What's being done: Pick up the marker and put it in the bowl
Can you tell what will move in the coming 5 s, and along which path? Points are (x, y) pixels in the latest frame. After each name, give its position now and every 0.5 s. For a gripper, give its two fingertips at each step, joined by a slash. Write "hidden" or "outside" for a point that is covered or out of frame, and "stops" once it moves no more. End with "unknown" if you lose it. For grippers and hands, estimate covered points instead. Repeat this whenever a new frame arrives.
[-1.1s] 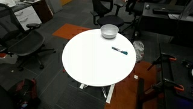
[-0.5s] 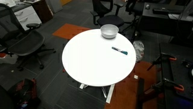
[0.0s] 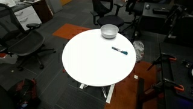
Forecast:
green marker: (120, 51) (120, 51) (120, 51) (120, 51) (120, 51) (120, 51) (120, 51) (120, 50) (119, 47) (115, 33) (111, 21)
gripper: (163, 30)/(165, 41) (145, 35)/(143, 44) (135, 40)/(132, 48) (127, 40)/(123, 47) (123, 41)/(119, 47) (123, 43)/(118, 49) (123, 45)/(119, 51) (121, 48)/(119, 51) (119, 48)/(118, 49) (114, 34)/(113, 35) (111, 20)/(110, 21)

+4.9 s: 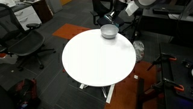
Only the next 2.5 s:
green marker: (112, 21) (109, 19) (109, 20) (111, 23) (110, 28) (108, 34)
gripper: (112, 21)/(111, 22) (109, 19)/(108, 20) (110, 20)/(109, 21) (112, 24)/(110, 25) (113, 25)/(110, 27) (114, 23)/(107, 26)

